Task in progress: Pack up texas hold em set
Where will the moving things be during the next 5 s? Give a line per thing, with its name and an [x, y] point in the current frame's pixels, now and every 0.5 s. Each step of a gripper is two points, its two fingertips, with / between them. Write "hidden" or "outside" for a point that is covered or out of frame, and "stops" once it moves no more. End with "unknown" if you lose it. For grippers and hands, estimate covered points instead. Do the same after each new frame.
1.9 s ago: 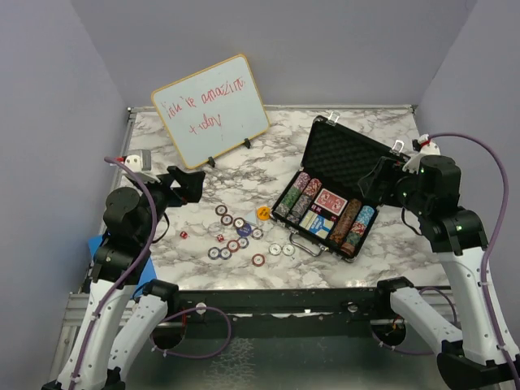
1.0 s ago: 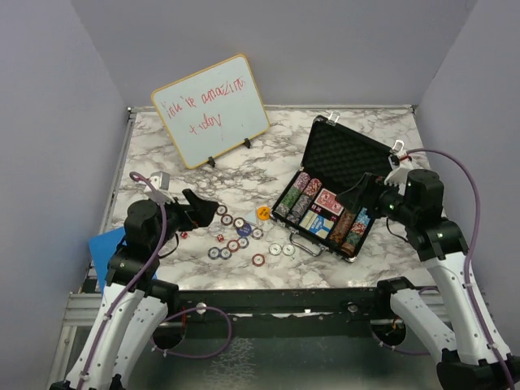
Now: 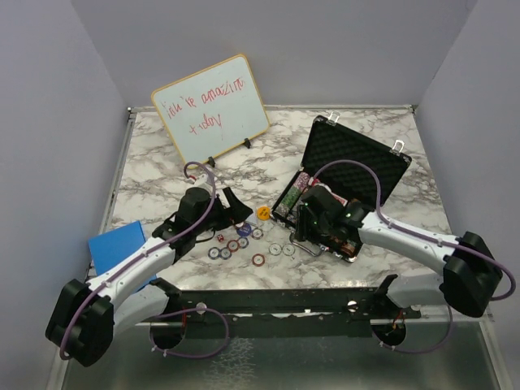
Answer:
black poker set case: [339, 187] [339, 187] [343, 183] [346, 179] stops
robot's left gripper: [233, 216]/[252, 210] [227, 213]/[248, 206] [223, 214]/[245, 207] [220, 214]/[242, 207] [195, 194]/[220, 186] [168, 193]/[194, 181] [166, 197]/[193, 185] stops
robot's right gripper: [296, 236]/[308, 236] [297, 240]/[307, 242] [299, 232]/[306, 234] [301, 221]/[310, 222] [263, 214]/[282, 213] [244, 214]/[267, 211] [239, 216]/[263, 213] [238, 220]/[261, 216] [241, 220]/[257, 217] [248, 199]/[265, 197] [321, 180]/[338, 185]

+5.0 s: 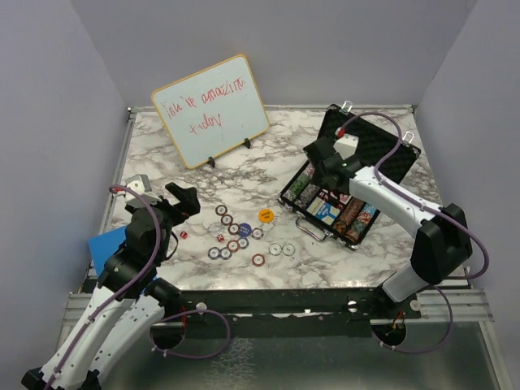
robot's left gripper: [167, 199]/[193, 188] [170, 200]/[197, 189] [170, 201]/[197, 190] [171, 201]/[198, 190] [172, 200]/[199, 189] [156, 181]/[185, 171] [149, 182]/[177, 169] [144, 183]/[171, 168] stops
robot's right gripper: [322, 180]/[339, 185] [334, 182]/[349, 189] [332, 184]/[347, 189] [328, 187]/[349, 190] [319, 179]/[338, 181] [244, 217]/[258, 212] [211, 237]/[227, 229] [210, 239]/[224, 232] [208, 235]/[225, 226] [212, 231]/[223, 225] [216, 214]/[228, 209]

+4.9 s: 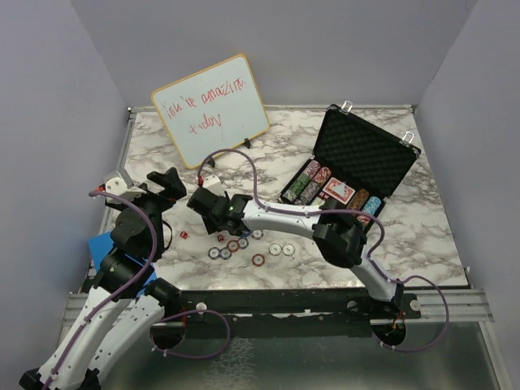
robot's left gripper: [145, 183]/[173, 168] [150, 182]/[178, 168] [156, 181]/[185, 168] [157, 181]/[186, 168] [158, 181]/[186, 168] [155, 181]/[183, 168] [140, 182]/[169, 167] stops
robot's right gripper: [214, 223]/[225, 218] [273, 178]/[287, 178] [316, 197]/[329, 199] [317, 209]/[330, 211] [315, 201]/[332, 204] [262, 209]/[277, 206] [215, 235]/[228, 227] [216, 242]/[227, 235] [212, 237]/[220, 232] [219, 238]/[227, 234] [224, 237]/[225, 236]

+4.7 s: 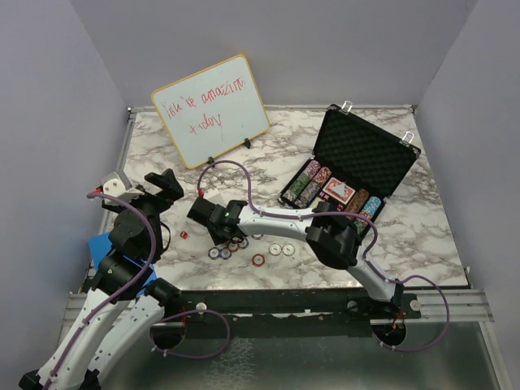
robot's left gripper: [140, 184]/[169, 169] [141, 184]/[169, 169] [141, 185]/[170, 170] [142, 186]/[170, 170] [142, 186]/[170, 170] [147, 186]/[176, 172] [153, 186]/[182, 173] [157, 186]/[186, 174] stops
robot's right gripper: [220, 238]/[227, 235] [223, 237]/[228, 235] [224, 238]/[230, 234] [224, 237]/[230, 234] [229, 224]/[233, 223] [300, 182]/[303, 182] [330, 190]/[334, 191] [334, 197]/[338, 198] [331, 196]/[335, 197] stops

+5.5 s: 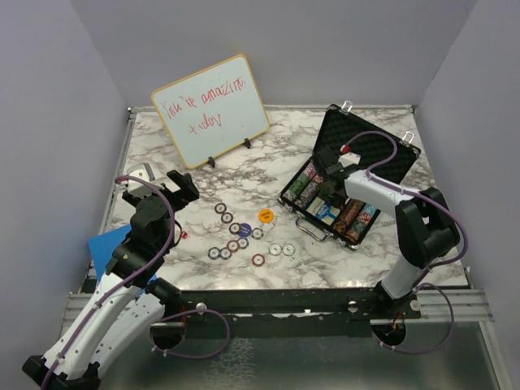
robot's right gripper: [328, 196]/[337, 200] [327, 191]/[337, 193] [331, 199]/[336, 197] [330, 201]/[333, 199] [330, 200]/[332, 199] [324, 203]/[326, 202] [329, 188]/[334, 188] [324, 198]/[330, 197] stops

